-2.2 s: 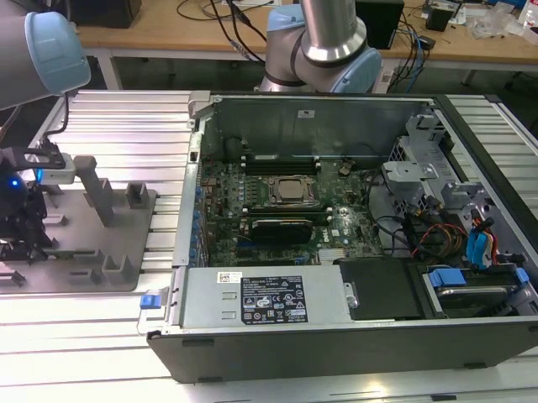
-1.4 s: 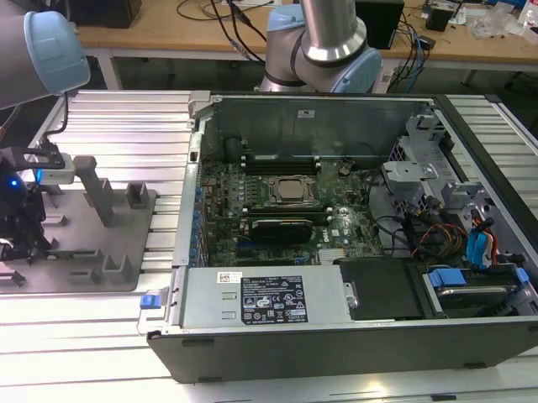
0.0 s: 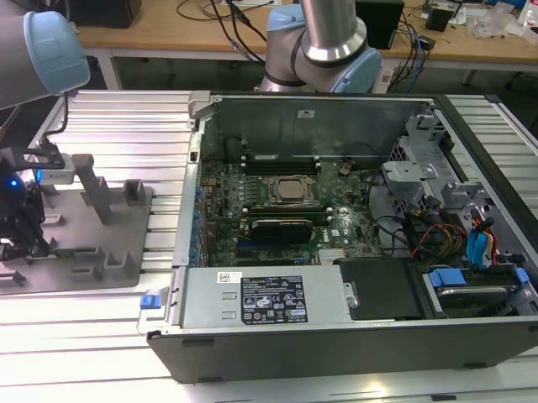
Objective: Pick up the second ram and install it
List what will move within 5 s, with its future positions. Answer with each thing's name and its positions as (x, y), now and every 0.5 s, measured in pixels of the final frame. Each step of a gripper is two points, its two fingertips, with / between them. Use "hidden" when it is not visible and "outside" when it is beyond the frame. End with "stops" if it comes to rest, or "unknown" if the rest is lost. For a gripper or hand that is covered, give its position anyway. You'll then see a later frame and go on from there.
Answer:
green RAM stick: (52, 253) (51, 253) (46, 248) (40, 239) (35, 226) (32, 218) (30, 204) (26, 187) (20, 165) (18, 153) (17, 143)
gripper: (37, 270)/(37, 270) (37, 270)/(37, 270) (35, 267)/(35, 267) (26, 257)/(26, 257) (16, 244)/(16, 244) (9, 235)/(9, 235) (0, 224)/(0, 224) outside outside outside outside

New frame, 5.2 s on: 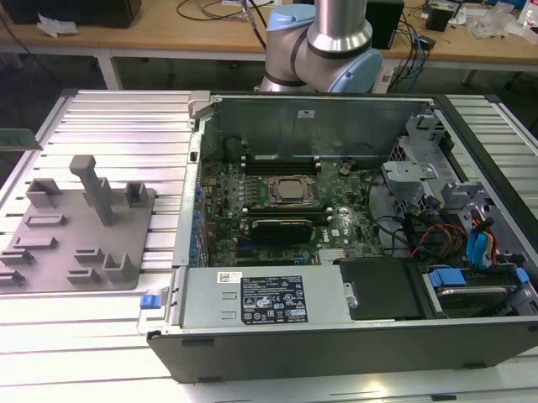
green RAM stick: (17, 139) (14, 120) (21, 112) (34, 112) (60, 113) (91, 113) (134, 115) (177, 117) (217, 119) (253, 120) (279, 121)
gripper: outside outside outside outside (26, 127)/(26, 127) (73, 127)/(73, 127) (118, 127)/(118, 127) (157, 128)/(157, 128) (198, 132)/(198, 132) (230, 131)/(230, 131) (268, 132)/(268, 132)

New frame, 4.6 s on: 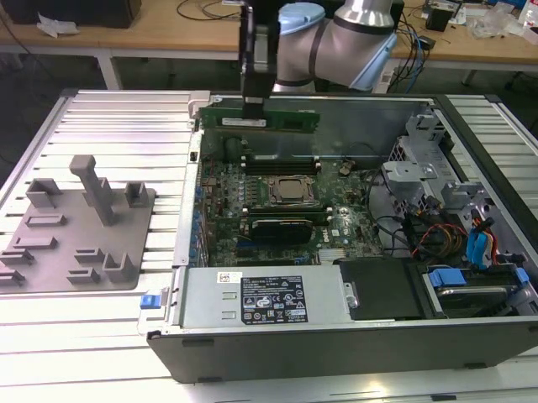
green RAM stick: (260, 120) (284, 122) (299, 122) (299, 122) (299, 121) (299, 127) (298, 135) (298, 143) (297, 151) (296, 156) (296, 161)
gripper: (238, 131)/(238, 131) (271, 132)/(271, 132) (290, 133)/(290, 133) (291, 134)/(291, 134) (289, 132)/(289, 132) (288, 135)/(288, 135) (286, 148)/(286, 148) (287, 158)/(287, 158) (287, 160)/(287, 160) (287, 163)/(287, 163) (286, 170)/(286, 170)

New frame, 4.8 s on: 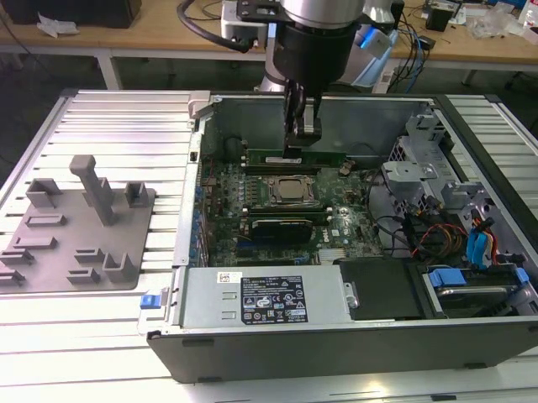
green RAM stick: (296, 159) (297, 165) (298, 169) (297, 172) (296, 175) (295, 180) (295, 183) (294, 185) (293, 188) stops
gripper: (287, 167)/(287, 167) (287, 175)/(287, 175) (289, 179)/(289, 179) (288, 179)/(288, 179) (287, 184)/(287, 184) (287, 191)/(287, 191) (286, 192)/(286, 192) (285, 194)/(285, 194) (284, 197)/(284, 197) stops

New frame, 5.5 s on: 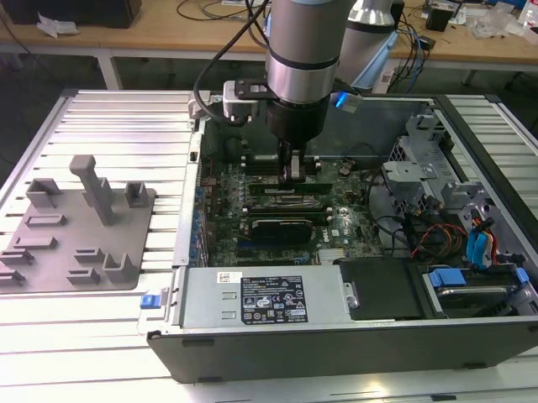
green RAM stick: (290, 189) (290, 189) (290, 193) (289, 199) (289, 201) (288, 203) stops
gripper: (281, 199)/(281, 199) (281, 199)/(281, 199) (281, 201)/(281, 201) (280, 207)/(280, 207) (280, 211)/(280, 211) (280, 213)/(280, 213) stops

